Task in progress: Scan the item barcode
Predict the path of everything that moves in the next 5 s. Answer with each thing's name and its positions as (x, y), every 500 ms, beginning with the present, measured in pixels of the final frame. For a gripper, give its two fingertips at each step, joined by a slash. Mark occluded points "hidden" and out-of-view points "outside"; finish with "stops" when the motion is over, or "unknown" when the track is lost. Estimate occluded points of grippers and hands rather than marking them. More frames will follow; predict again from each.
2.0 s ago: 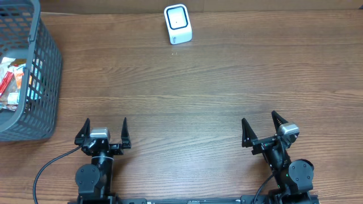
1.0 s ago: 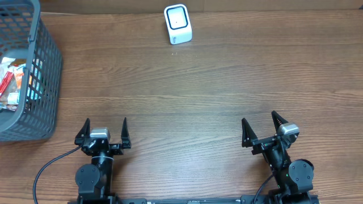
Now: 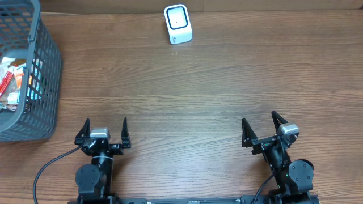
robot's left gripper: (91, 119)/(122, 119) (91, 119)/(122, 119) (91, 119)/(122, 119) (91, 119)/(122, 119) (84, 117)/(116, 115) (71, 110)/(111, 111) outside/(38, 121) outside/(19, 98) outside outside outside/(1, 43)

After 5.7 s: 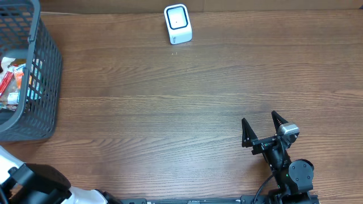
teal wipes packet: (32, 81) (32, 81) (31, 82) (30, 83) (30, 82) (29, 82) (23, 75) (10, 61) hidden hidden (48, 46)
small orange packet: (21, 76) (21, 76) (21, 76) (21, 77) hidden hidden hidden hidden hidden hidden (35, 34)
robot's left gripper: outside outside/(16, 75) (2, 86)/(27, 75) (10, 79)/(37, 70) (20, 85)/(46, 76) (29, 89)/(49, 81) (34, 86)/(46, 82) (10, 70)/(25, 65) outside outside/(1, 26) (47, 52)/(65, 45)

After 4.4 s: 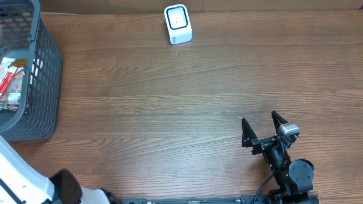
teal wipes packet: hidden (37, 44) (92, 55) (154, 68) (203, 76) (225, 79) (227, 82) (227, 91) (230, 92) stops
small orange packet: hidden (24, 32) (82, 42) (138, 49) hidden hidden hidden hidden hidden hidden hidden
jar with green lid: hidden (57, 50) (108, 65) (149, 76) hidden hidden hidden hidden hidden hidden hidden
robot's left gripper: outside (36, 49)/(55, 42) (92, 60)/(111, 56) (150, 70)/(170, 70) (199, 74)/(215, 77) (214, 79)/(229, 82) (220, 79)/(234, 82) (216, 92)/(229, 96) (221, 90)/(234, 93) (219, 91)/(239, 97) (219, 87)/(244, 96)

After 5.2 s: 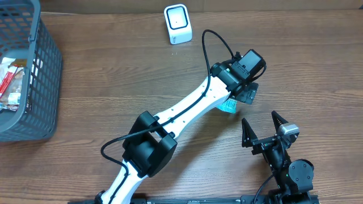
teal wipes packet: (230, 95) (229, 95) (229, 95) (228, 94) (215, 90) (197, 103) (191, 113) stops
robot's left gripper: (221, 84)/(247, 92) (220, 88)/(239, 95) (220, 89)/(236, 95) (222, 90)/(233, 95) (216, 84)/(229, 88) (181, 87)/(193, 90) (173, 109)/(184, 112) (165, 119)/(181, 123) (164, 117)/(179, 120) (158, 113)/(172, 114) (152, 113)/(164, 113)

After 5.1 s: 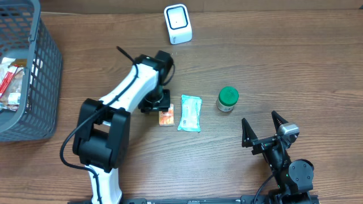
robot's left gripper: (150, 112)/(162, 112) (159, 111)/(160, 111) (155, 106)/(156, 106) (156, 111)/(164, 111) (157, 114)/(163, 114) (157, 117)/(163, 116) (155, 118)/(163, 118) (114, 49)/(145, 47) outside/(5, 6) outside outside

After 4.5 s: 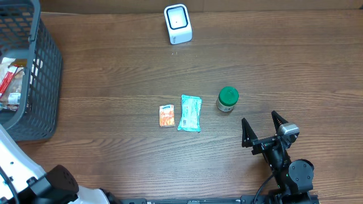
red stick packet: (6, 82) (6, 82) (6, 82) hidden hidden hidden (16, 92) (24, 84) (22, 80) hidden hidden
white and brown snack bag: (11, 84) (11, 84) (11, 84) (11, 84) (12, 84) (14, 83) (16, 82) (22, 81) (24, 80) stops
robot's left gripper: outside outside outside/(11, 70) outside/(27, 75) (13, 87)/(33, 83) (24, 85)/(26, 85) (17, 78)/(17, 78) outside outside/(11, 58) (10, 82)/(32, 66) (30, 77)/(31, 77)

